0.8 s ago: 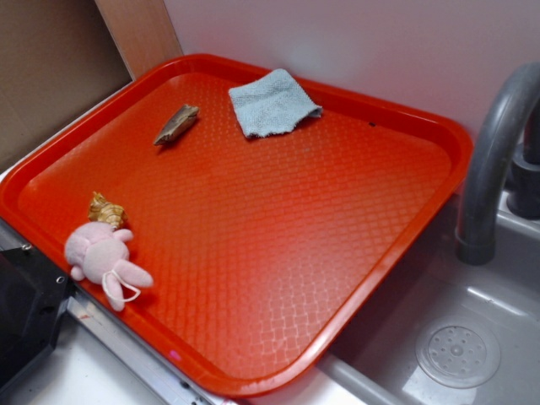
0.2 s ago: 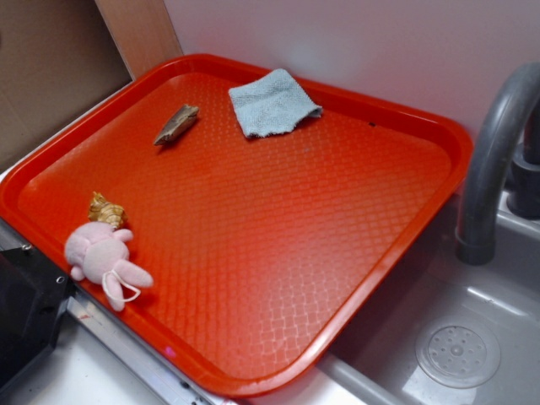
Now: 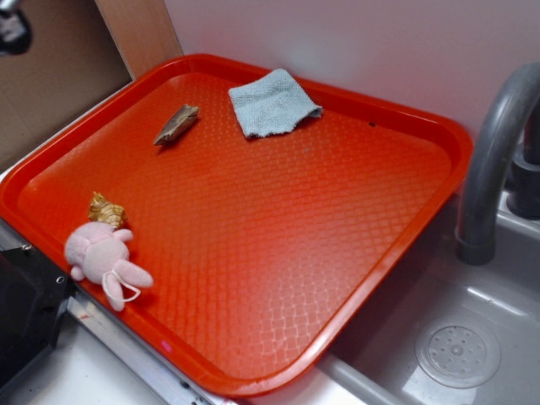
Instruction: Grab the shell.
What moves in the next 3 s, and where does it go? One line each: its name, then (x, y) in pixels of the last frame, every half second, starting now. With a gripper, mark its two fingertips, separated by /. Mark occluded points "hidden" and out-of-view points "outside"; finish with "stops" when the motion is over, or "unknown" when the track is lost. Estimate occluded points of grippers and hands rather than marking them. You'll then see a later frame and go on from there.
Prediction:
tan spiral seashell: (106, 211) (106, 211) (106, 211) (106, 211) (106, 211) (107, 212) (100, 184)
robot's right gripper: outside/(56, 54) (61, 120)/(134, 107) (100, 178)/(167, 174) (105, 205)/(169, 207) (107, 213)/(170, 217) (114, 221)/(163, 225) (111, 210)/(160, 213)

